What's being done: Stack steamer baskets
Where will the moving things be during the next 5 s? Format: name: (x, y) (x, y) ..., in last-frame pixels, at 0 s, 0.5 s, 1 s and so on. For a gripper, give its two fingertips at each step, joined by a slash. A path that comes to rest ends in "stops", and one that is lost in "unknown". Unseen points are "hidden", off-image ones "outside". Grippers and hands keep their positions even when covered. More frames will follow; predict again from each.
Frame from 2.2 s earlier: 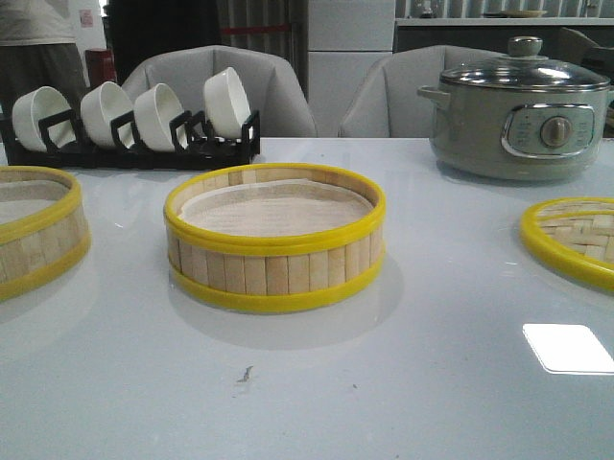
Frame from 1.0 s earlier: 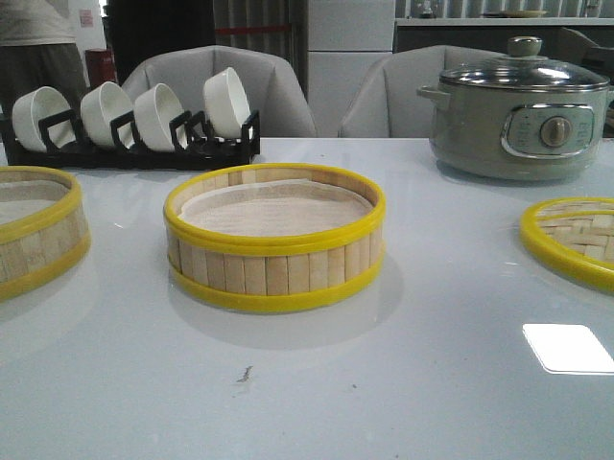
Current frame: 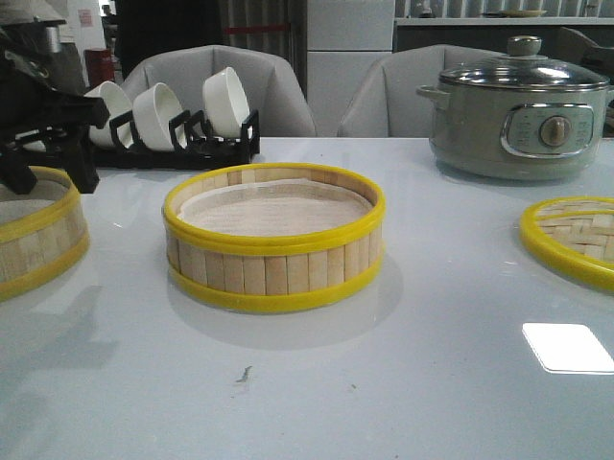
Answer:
bamboo steamer basket with yellow rims: (38, 231) (42, 224) (45, 216) (84, 191) (236, 139) (268, 172) (271, 180) stops
left gripper: (26, 191)/(90, 191) (48, 187)/(95, 187) (70, 182)/(101, 182) (130, 156)/(148, 156) (313, 93)/(331, 93) (356, 152)/(375, 154) (360, 165)/(380, 166) (344, 140)/(390, 147) outside outside (63, 14)/(88, 27)

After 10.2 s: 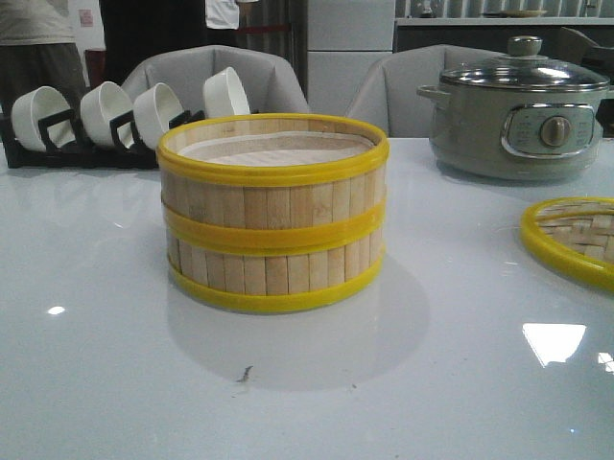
woven steamer lid with yellow rim: (576, 242) (576, 242) (574, 242) (572, 242) (553, 211) (505, 125) (400, 108) (276, 114) (269, 109) (271, 97) (272, 104)
right gripper: outside outside outside outside (583, 178)/(590, 178) (503, 90)/(525, 89) (393, 72)/(419, 72) (272, 78)/(299, 78) (265, 70)/(292, 70) (268, 56)/(295, 56) (269, 63)/(296, 63)

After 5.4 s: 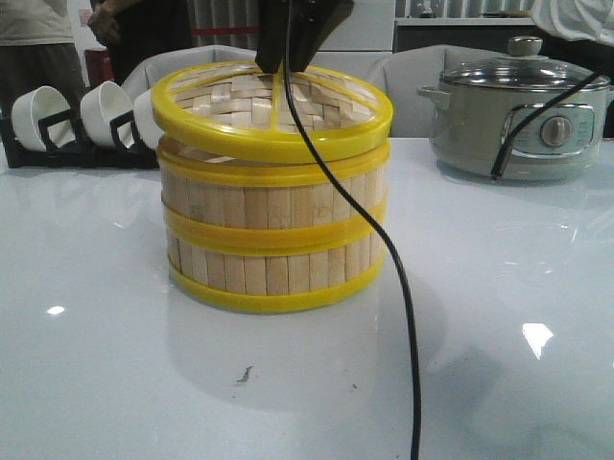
woven steamer lid with yellow rim: (272, 111) (274, 132) stops
right gripper: (269, 72)/(296, 71) (268, 94)/(294, 93) (265, 98)/(297, 96) (269, 55)/(311, 54) outside outside outside outside outside outside outside

